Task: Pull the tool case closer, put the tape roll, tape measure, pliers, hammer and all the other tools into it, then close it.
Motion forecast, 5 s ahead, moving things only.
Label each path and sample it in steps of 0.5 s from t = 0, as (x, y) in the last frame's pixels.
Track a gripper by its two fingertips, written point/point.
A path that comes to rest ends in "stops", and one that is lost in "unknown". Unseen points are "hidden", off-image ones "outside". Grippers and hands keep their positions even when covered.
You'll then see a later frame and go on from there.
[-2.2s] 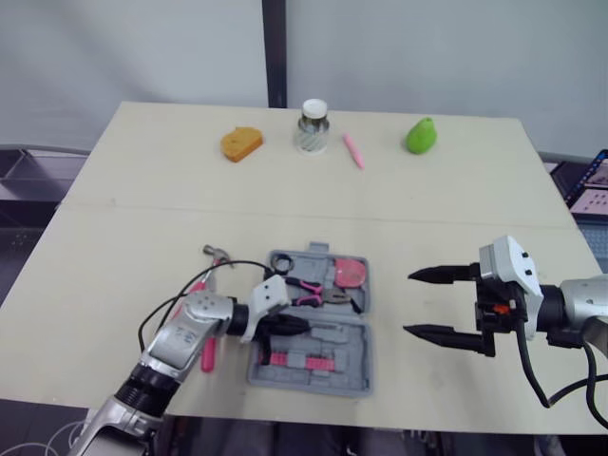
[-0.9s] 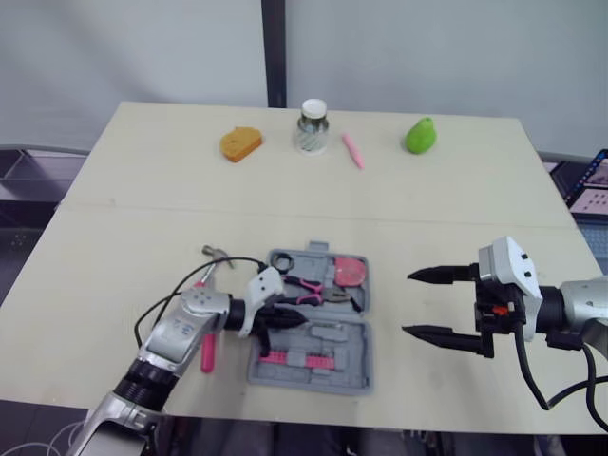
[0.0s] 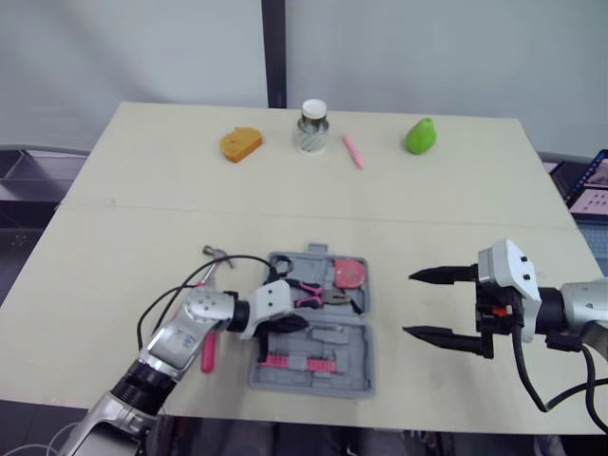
clear tester screwdriver: (304, 327) (304, 329) (303, 331) (300, 331) (298, 331) (295, 332) (291, 333) stops
pink-handled hammer: (194, 292) (195, 293) (196, 294) (194, 295) (192, 295) (190, 295) (184, 299) (177, 303) (174, 305) (179, 302) (179, 301)
pink-handled screwdriver: (208, 337) (209, 338) (210, 339) (207, 340) (205, 340) (202, 341) (198, 345) (193, 350) stops
left gripper: (309, 322)/(308, 326) (309, 325)/(308, 329) (309, 327)/(308, 331) (229, 319)/(241, 326) (149, 311)/(174, 321) (68, 303)/(107, 316) (83, 297)/(120, 311) (97, 291)/(133, 306) (104, 287)/(142, 299) (126, 292)/(166, 300) (150, 293)/(187, 304)
right gripper: (409, 277)/(402, 329) (409, 276)/(404, 327) (409, 275)/(404, 326) (440, 281)/(428, 320) (470, 287)/(451, 314) (500, 293)/(475, 309) (499, 294)/(474, 311) (497, 295)/(473, 313) (477, 278)/(454, 300) (398, 243)/(388, 279) (371, 237)/(366, 278)

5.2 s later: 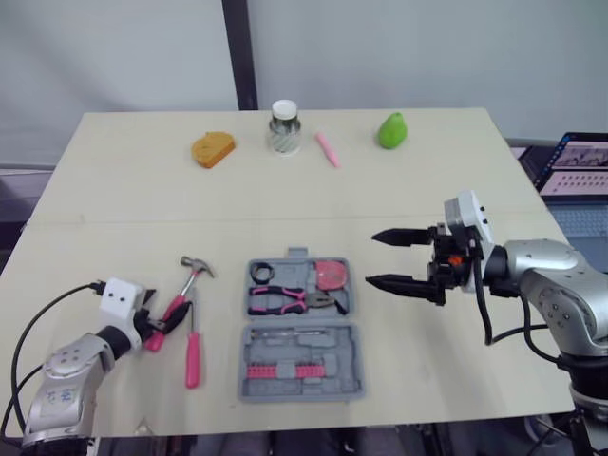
pink-handled hammer: (178, 302) (182, 299) (182, 299) (179, 298) (176, 296) (224, 307) (264, 324) (288, 346) (295, 347) (303, 349) (307, 349)
left gripper: (156, 290)/(192, 301) (166, 283)/(199, 298) (181, 270)/(212, 285) (187, 271)/(204, 280) (193, 273)/(197, 276) (251, 296)/(254, 302) (298, 321)/(300, 328) (323, 343)/(324, 349) (329, 345)/(330, 350) (335, 346)/(336, 352) (338, 339)/(340, 350)
right gripper: (371, 237)/(365, 278) (375, 235)/(367, 275) (374, 234)/(366, 274) (374, 235)/(365, 275) (374, 237)/(365, 276) (383, 274)/(381, 321) (391, 301)/(395, 353) (397, 310)/(401, 364) (397, 309)/(399, 362) stops

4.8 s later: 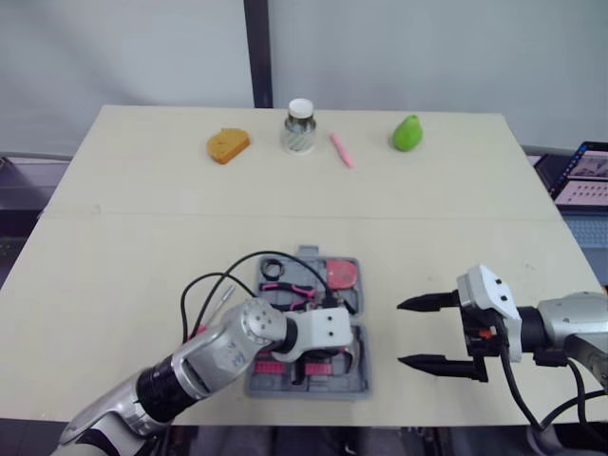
pink-handled screwdriver: (194, 338) (193, 339) (192, 339) (193, 339) (194, 338) (194, 338) (195, 338) (196, 340) (195, 342) (191, 345) (185, 350)
left gripper: (339, 347)/(339, 352) (336, 329)/(340, 346) (334, 310)/(342, 340) (322, 321)/(327, 342) (308, 344)/(307, 348) (309, 345)/(308, 349) (311, 346)/(310, 350) (312, 348)/(311, 351) (310, 350)/(309, 354) (278, 335)/(283, 343) (145, 283)/(176, 305)
right gripper: (396, 307)/(397, 359) (397, 303)/(397, 356) (397, 300)/(397, 352) (397, 295)/(397, 346) (397, 291)/(396, 341) (397, 291)/(395, 341) (397, 292)/(395, 342) (397, 292)/(395, 342) (398, 291)/(395, 341) (410, 287)/(404, 331) (458, 283)/(440, 308)

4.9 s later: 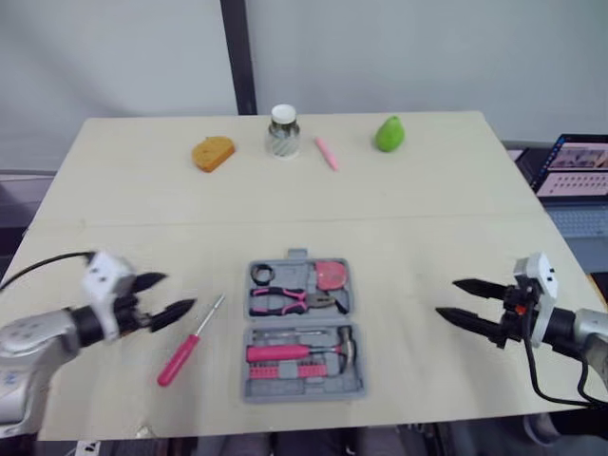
pink-handled screwdriver: (184, 351) (185, 349) (182, 352) (181, 352) (181, 352) (181, 351) (182, 349) (200, 353) (229, 359) (258, 368) (283, 382)
left gripper: (168, 276)/(197, 299) (80, 304)/(118, 321) (106, 299)/(142, 319) (159, 323)/(192, 345) (172, 325)/(205, 346) (178, 327)/(211, 346) (187, 332)/(203, 342) (210, 341)/(218, 348) (243, 353)/(248, 361) (273, 365)/(276, 374) (293, 380)/(295, 389)
right gripper: (452, 282)/(435, 309) (476, 286)/(457, 308) (461, 282)/(445, 309) (376, 244)/(377, 291) (357, 259)/(363, 308) (359, 262)/(365, 311) (360, 262)/(366, 311) (371, 273)/(378, 324) (387, 291)/(398, 347) (400, 308)/(414, 367) (400, 316)/(418, 379)

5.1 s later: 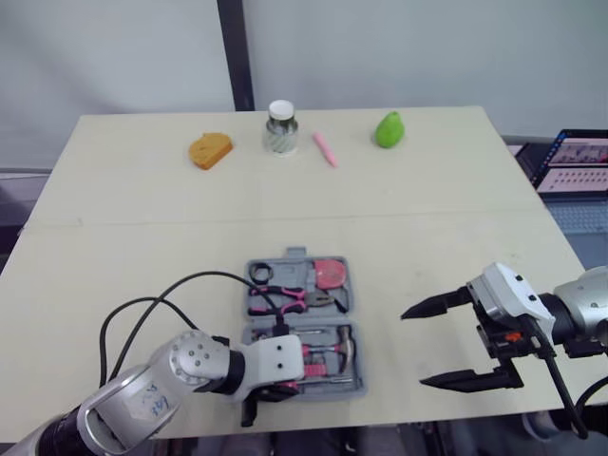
left gripper: (297, 383)/(299, 391) (305, 384)/(307, 393) (302, 389)/(304, 398) (305, 388)/(307, 397) (307, 385)/(309, 395) (306, 382)/(309, 392) (306, 382)/(308, 392) (306, 382)/(307, 392) (305, 383)/(306, 393) (305, 380)/(307, 397) (307, 374)/(308, 402)

